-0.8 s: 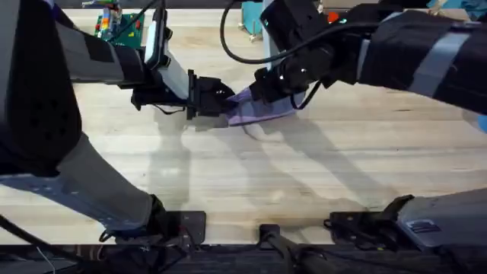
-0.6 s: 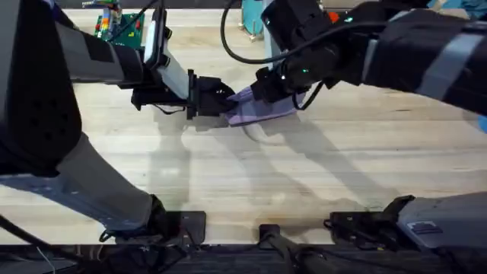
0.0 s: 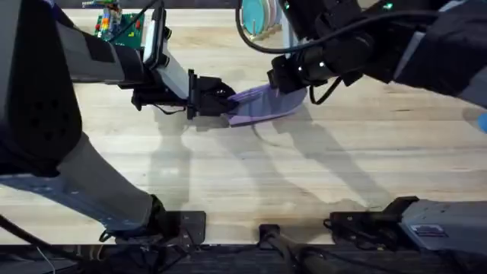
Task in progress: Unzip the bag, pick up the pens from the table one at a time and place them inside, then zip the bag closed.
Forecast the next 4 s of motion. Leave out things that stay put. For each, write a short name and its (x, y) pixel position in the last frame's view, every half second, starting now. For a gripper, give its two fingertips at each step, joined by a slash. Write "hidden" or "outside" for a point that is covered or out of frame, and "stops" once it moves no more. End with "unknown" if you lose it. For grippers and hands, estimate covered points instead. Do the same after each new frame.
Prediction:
robot's left gripper: (240, 100)/(240, 100) (241, 100)/(241, 100) (242, 100)/(242, 100) (241, 100)/(241, 100) (241, 100)/(241, 100) (240, 93)/(241, 107) (240, 86)/(242, 116) (219, 75)/(229, 107) (162, 53)/(201, 72)
robot's right gripper: (285, 79)/(285, 79) (322, 73)/(322, 73) (320, 90)/(320, 90) (332, 91)/(332, 91) (348, 53)/(365, 55) (331, 58)/(367, 64) (330, 60)/(367, 63) (345, 71)/(387, 63) (367, 71)/(415, 59)

